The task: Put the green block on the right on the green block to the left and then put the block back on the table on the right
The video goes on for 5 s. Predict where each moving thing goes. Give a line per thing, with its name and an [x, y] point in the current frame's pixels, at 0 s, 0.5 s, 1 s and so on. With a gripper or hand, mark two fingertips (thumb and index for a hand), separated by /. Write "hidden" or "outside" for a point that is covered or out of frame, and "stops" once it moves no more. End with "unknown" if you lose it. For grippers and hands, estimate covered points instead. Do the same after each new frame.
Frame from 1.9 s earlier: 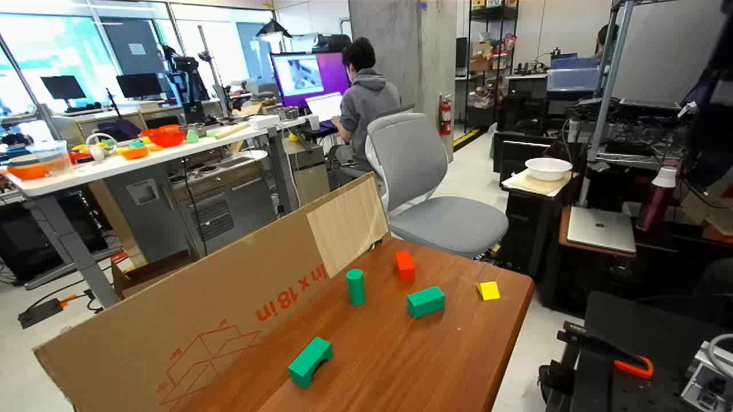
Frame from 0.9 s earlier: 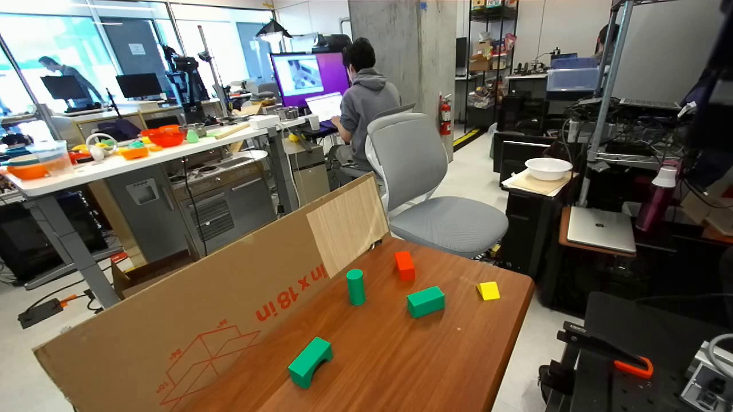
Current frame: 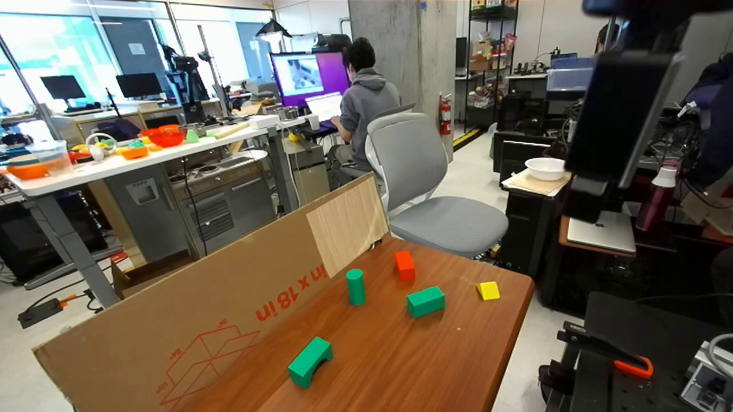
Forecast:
green rectangular block: [426, 302] [426, 302] [426, 302] [426, 302] [426, 302] [426, 302] [426, 302] [426, 302] [426, 302] [426, 302] [400, 296]
human hand: outside outside [711, 184]/[703, 199] [715, 183]/[699, 193] [717, 190]/[701, 199] [717, 187]/[701, 195] [719, 193]/[698, 201] [721, 199]/[698, 205] [723, 211]/[698, 216] [722, 222]/[695, 225] [723, 186]/[702, 190]
gripper: [605, 161]/[581, 212] [507, 239]/[485, 283] [458, 284]/[417, 310] [436, 288]/[389, 300] [437, 286]/[387, 291] [443, 294]/[393, 302] [453, 285]/[405, 295] [450, 284]/[404, 299] [448, 284]/[406, 303] [446, 296]/[407, 317] [432, 297]/[404, 313]

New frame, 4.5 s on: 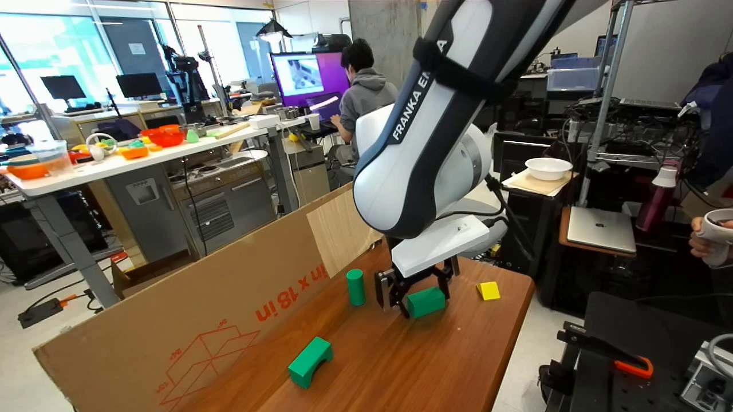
green rectangular block: [426, 302] [398, 296] [370, 290] [317, 285] [294, 298] [300, 318] [310, 338] [312, 341] [313, 344] [313, 344] [320, 338]
human hand: [722, 223]/[695, 225] [724, 183]/[703, 187] [726, 143]/[710, 149] [720, 153]/[687, 160] [703, 181]/[666, 189] [698, 201]/[661, 210] [698, 213]/[664, 223] [709, 198]/[683, 207] [720, 183]/[703, 191] [724, 182]/[708, 191] [724, 200]/[691, 207]
gripper: [445, 296]/[407, 317] [431, 297]/[404, 314] [392, 282]/[365, 307] [326, 271]/[295, 301] [302, 285]/[270, 315] [312, 305]/[283, 336] [324, 327]/[296, 359] [325, 330]/[297, 363] [324, 317]/[282, 364] [332, 314]/[290, 362] [353, 307]/[312, 351]

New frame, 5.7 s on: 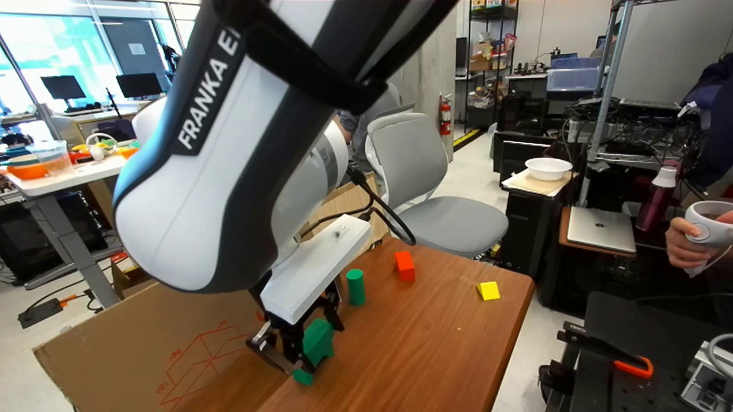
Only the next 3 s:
green rectangular block: [314, 341] [314, 339] [361, 309] [404, 285] [417, 289] [419, 296] [421, 296]
human hand: [718, 219]/[695, 231] outside [722, 175]/[704, 181] [720, 188]/[695, 195] [719, 199]/[693, 209] [721, 201]/[696, 207] outside
gripper: [337, 329]/[312, 366] [336, 323]/[314, 361] [386, 308]/[360, 338] [428, 278]/[399, 291] [438, 295]/[406, 304] [440, 302]/[406, 307] [449, 300]/[401, 307]

